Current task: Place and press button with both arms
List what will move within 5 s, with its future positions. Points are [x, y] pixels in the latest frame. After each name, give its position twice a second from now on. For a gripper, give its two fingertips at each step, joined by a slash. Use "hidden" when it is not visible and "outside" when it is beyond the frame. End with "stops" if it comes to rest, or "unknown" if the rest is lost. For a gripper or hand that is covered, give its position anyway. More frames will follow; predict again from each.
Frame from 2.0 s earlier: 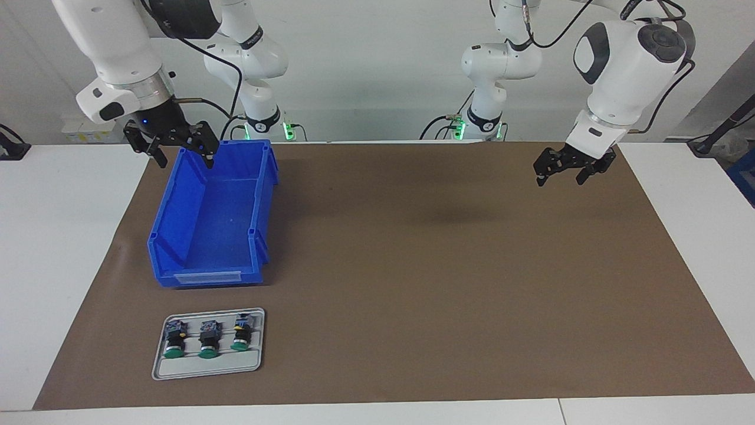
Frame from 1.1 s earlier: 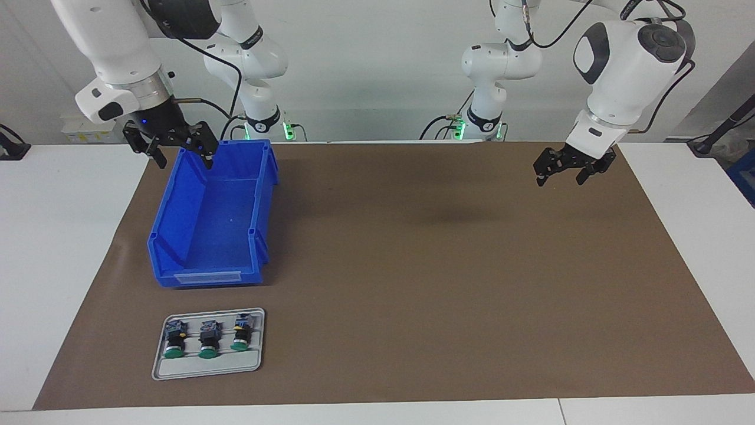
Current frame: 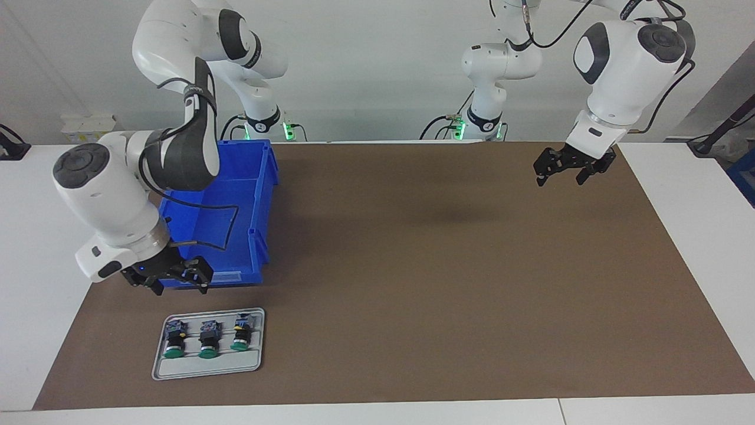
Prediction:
green-capped push button: [210, 339] [210, 339] [210, 339] [210, 339] [209, 339] [204, 338] [215, 315] [294, 290] [350, 263] [395, 242] [402, 240]
robot's right gripper: [162, 291]/[203, 289] [175, 327]/[213, 324] [184, 338]/[219, 335] [192, 341]/[224, 338] [194, 339]/[218, 337] [195, 335]/[211, 335] [210, 308]/[224, 313] [290, 281]/[300, 291] [370, 247]/[376, 258] [402, 232]/[405, 243] [402, 233]/[403, 244]

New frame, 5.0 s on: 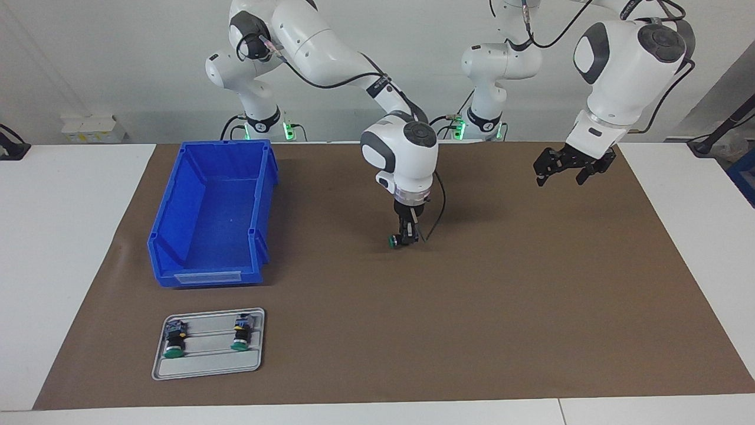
robot's left gripper: [542, 183]/[578, 181] [541, 183]/[578, 181] [534, 183]/[572, 182] [501, 185]/[541, 197] [441, 179]/[468, 203] [412, 176]/[428, 203] [406, 181]/[416, 207] [403, 190]/[412, 217] [389, 211]/[397, 236] [389, 220]/[397, 245] [388, 223]/[395, 247]
robot's right gripper: [403, 234]/[404, 244] [403, 231]/[404, 248] [389, 230]/[389, 255] [342, 224]/[348, 251] [282, 211]/[301, 235] [212, 184]/[246, 194] [185, 180]/[223, 186] [163, 174]/[206, 180] [169, 172]/[211, 177] [173, 160]/[213, 164] [172, 162]/[213, 166]

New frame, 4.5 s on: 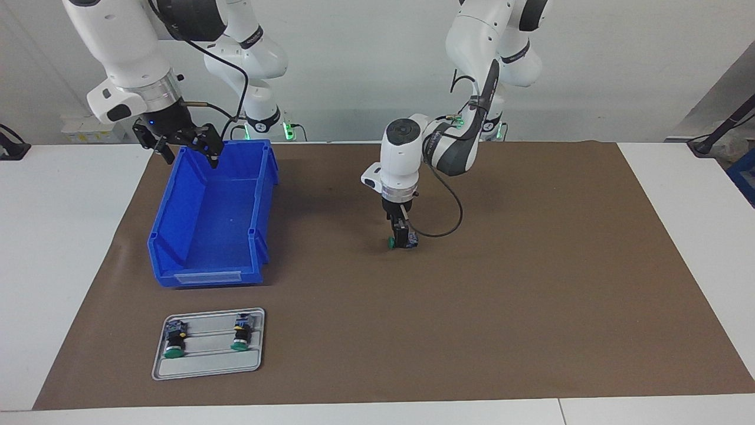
green-capped push button: [403, 241] [403, 241] [403, 241] [403, 241] [402, 239] [402, 238] [407, 240] [423, 243] [447, 246] [484, 234] [533, 212]
robot's left gripper: [389, 220]/[396, 245] [388, 223]/[395, 247] [386, 225]/[395, 248] [384, 227]/[394, 249] [384, 230]/[391, 246] [386, 235]/[391, 244] [388, 236]/[393, 246] [399, 247]/[406, 256] [425, 249]/[436, 258] [462, 232]/[473, 244] [519, 205]/[527, 218]

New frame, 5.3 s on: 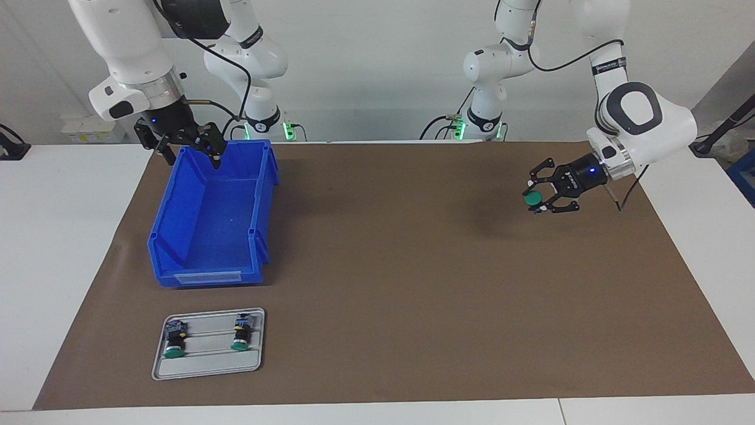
green-capped push button: [536, 202] [515, 203] [492, 215] [470, 226] [459, 231] stops
robot's left gripper: [522, 196]/[529, 209] [502, 199]/[511, 211] [472, 218]/[483, 228] [462, 225]/[472, 235] [450, 232]/[461, 241] [443, 231]/[453, 241] [441, 229]/[450, 239] [439, 227]/[452, 239] [437, 221]/[458, 241] [439, 220]/[461, 241] [432, 217]/[454, 239]

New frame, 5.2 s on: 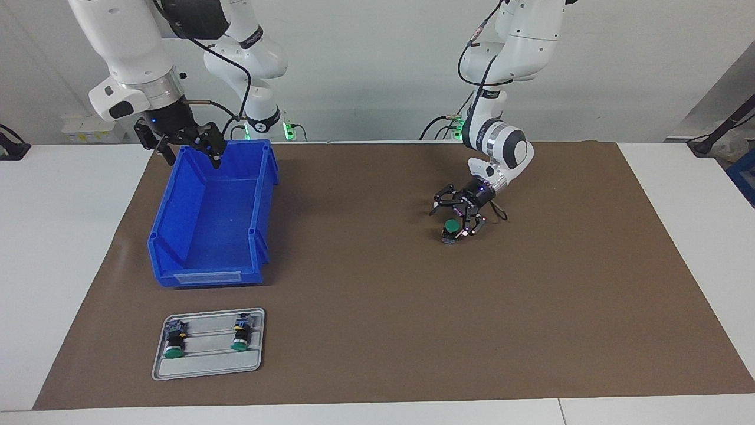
robot's left gripper: [431, 217]/[453, 239] [434, 221]/[457, 242] [431, 224]/[456, 244] [432, 222]/[458, 242] [444, 231]/[472, 249] [452, 239]/[483, 256] [462, 240]/[493, 258] [493, 246]/[521, 264] [561, 253]/[576, 268] [633, 245]/[632, 261] [654, 235]/[650, 251]

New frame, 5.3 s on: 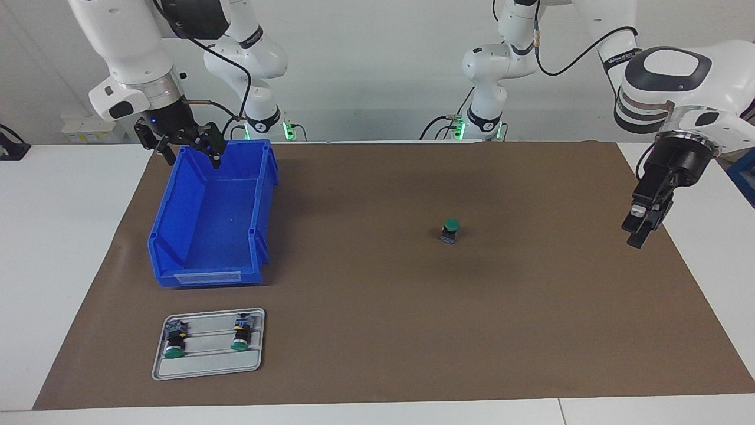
robot's left gripper: [634, 231]/[637, 245] [576, 224]/[597, 236] [522, 216]/[555, 226] [492, 196]/[516, 203] [469, 190]/[472, 191] [457, 206]/[458, 206] [455, 220]/[455, 220] [452, 226]/[452, 226] [457, 224]/[460, 226] [520, 211]/[549, 218] [561, 184]/[602, 188]
robot's right gripper: [174, 162]/[216, 165] [174, 162]/[216, 165] [174, 162]/[216, 165] [176, 162]/[218, 165] [176, 162]/[218, 165] [176, 162]/[219, 166] [176, 162]/[218, 166] [176, 162]/[218, 166] [185, 163]/[227, 165] [242, 162]/[282, 166] [304, 169]/[341, 175]

